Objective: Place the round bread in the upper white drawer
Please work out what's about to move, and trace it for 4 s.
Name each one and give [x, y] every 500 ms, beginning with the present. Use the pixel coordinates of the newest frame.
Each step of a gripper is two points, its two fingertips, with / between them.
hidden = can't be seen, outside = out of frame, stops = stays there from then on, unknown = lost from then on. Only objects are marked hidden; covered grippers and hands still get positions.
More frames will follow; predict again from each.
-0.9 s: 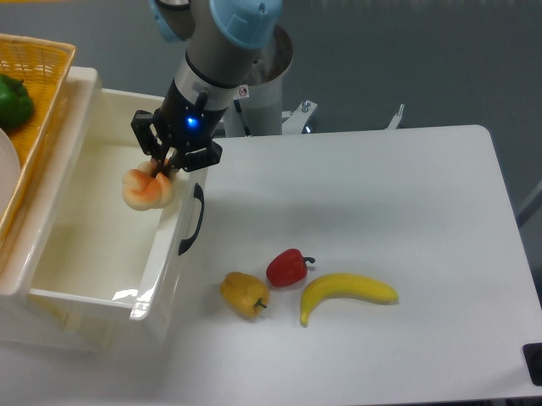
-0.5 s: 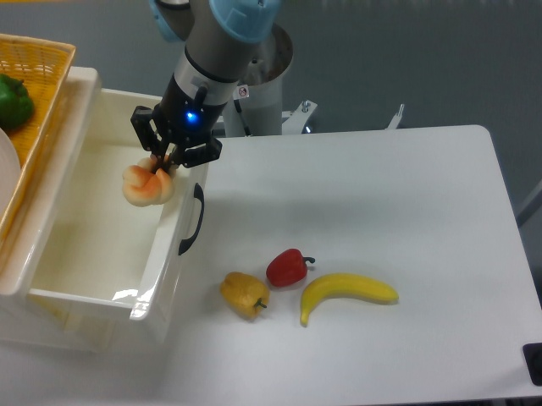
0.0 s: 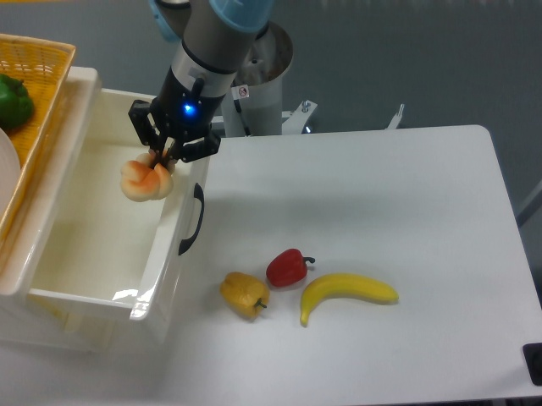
round bread roll: [146, 178] [138, 177] [130, 176] [128, 177] [133, 178] [142, 185] [147, 192] [147, 194] [154, 200]
gripper: [160, 168]/[154, 165] [159, 163]/[152, 160] [150, 162]/[142, 159] [140, 171]/[119, 161] [154, 172]/[103, 146] [152, 171]/[100, 144] [150, 172]/[97, 144] [167, 173]/[114, 148] [244, 176]/[190, 155]

